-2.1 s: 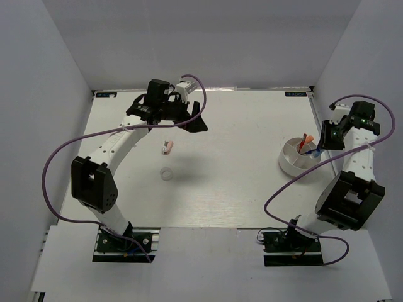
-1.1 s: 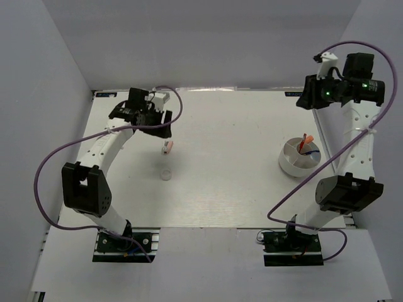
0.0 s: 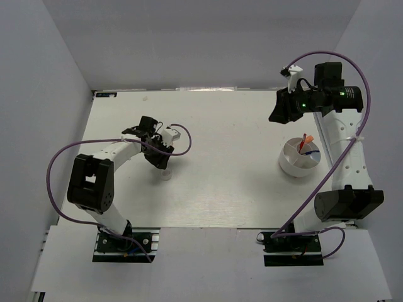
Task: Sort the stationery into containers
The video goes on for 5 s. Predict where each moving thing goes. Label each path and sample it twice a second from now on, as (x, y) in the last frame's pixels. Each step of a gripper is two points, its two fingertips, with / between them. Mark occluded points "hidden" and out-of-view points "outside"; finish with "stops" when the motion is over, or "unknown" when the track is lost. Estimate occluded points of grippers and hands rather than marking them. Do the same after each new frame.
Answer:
clear tape roll: (166, 174) (166, 175) (170, 175) (186, 169) hidden hidden hidden hidden hidden hidden hidden
robot's left gripper: (159, 162)/(166, 168) (161, 168)/(165, 171) (168, 172)/(168, 172) (187, 169)/(187, 169) (189, 176)/(189, 176) (191, 182)/(191, 182) (192, 184)/(192, 184) (192, 183)/(192, 183) (188, 177)/(194, 178) (182, 165)/(189, 164) (183, 164)/(190, 162)
robot's right gripper: (269, 119)/(274, 116) (266, 120)/(272, 117) (263, 127)/(267, 121) (224, 158)/(222, 149) (196, 188)/(189, 181) (194, 188)/(185, 179) (197, 190)/(189, 181) (192, 185)/(189, 182) (197, 187)/(195, 184) (246, 201)/(244, 197) (250, 173)/(249, 169)

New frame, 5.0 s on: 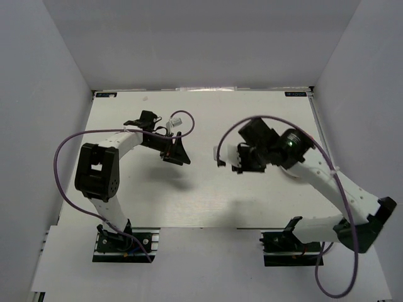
clear tape roll: hidden (264, 137) hidden hidden hidden hidden (302, 164) stops
robot's left gripper: (183, 164)/(190, 162) (183, 165)/(190, 164) (183, 166)/(190, 164) (183, 166)/(190, 165) (183, 167)/(190, 166) (183, 167)/(190, 166) (183, 168)/(190, 166) (168, 149)/(178, 150) (153, 147)/(163, 148) (158, 139)/(164, 139) (159, 142)/(166, 142)
robot's right gripper: (247, 168)/(247, 165) (259, 137)/(260, 134) (298, 168)/(297, 164) (311, 167)/(310, 163) (309, 164)/(309, 161) (309, 163)/(308, 160) (309, 164)/(307, 155) (297, 140)/(298, 135) (264, 126)/(267, 120) (257, 133)/(260, 128) (253, 133)/(256, 128)

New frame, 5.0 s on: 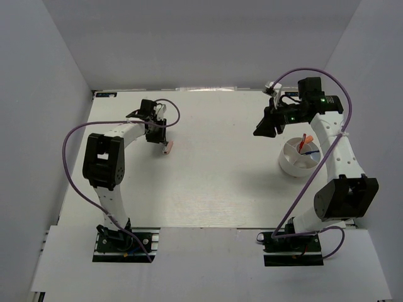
pink mini stapler: (167, 147) (167, 148) (171, 147) (175, 136) (177, 137) (178, 137) (184, 136) (233, 132) (279, 143) (292, 151) (293, 152)
robot's left gripper: (159, 142)/(166, 142) (164, 144)/(164, 144) (167, 138)/(168, 137) (171, 132)/(171, 132) (173, 133)/(174, 133) (174, 131)/(175, 131) (166, 133)/(180, 129) (161, 132)/(177, 130) (161, 140)/(177, 140) stops
robot's right gripper: (253, 133)/(256, 128) (248, 132)/(251, 128) (219, 122)/(223, 124) (182, 126)/(189, 128) (177, 131)/(184, 134) (177, 134)/(182, 135) (180, 134)/(183, 135) (234, 126)/(237, 125) (290, 148)/(294, 147) (290, 150)/(294, 149) (292, 151)/(296, 150)

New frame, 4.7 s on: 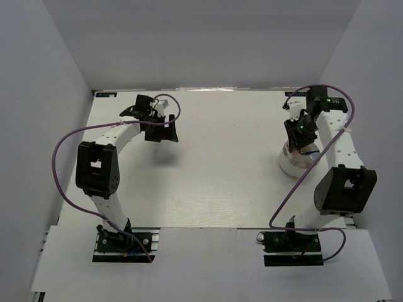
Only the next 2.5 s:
robot's right gripper: (291, 151)/(295, 149) (292, 151)/(296, 149) (291, 150)/(295, 149) (290, 151)/(294, 150) (285, 148)/(295, 145) (268, 112)/(283, 104)

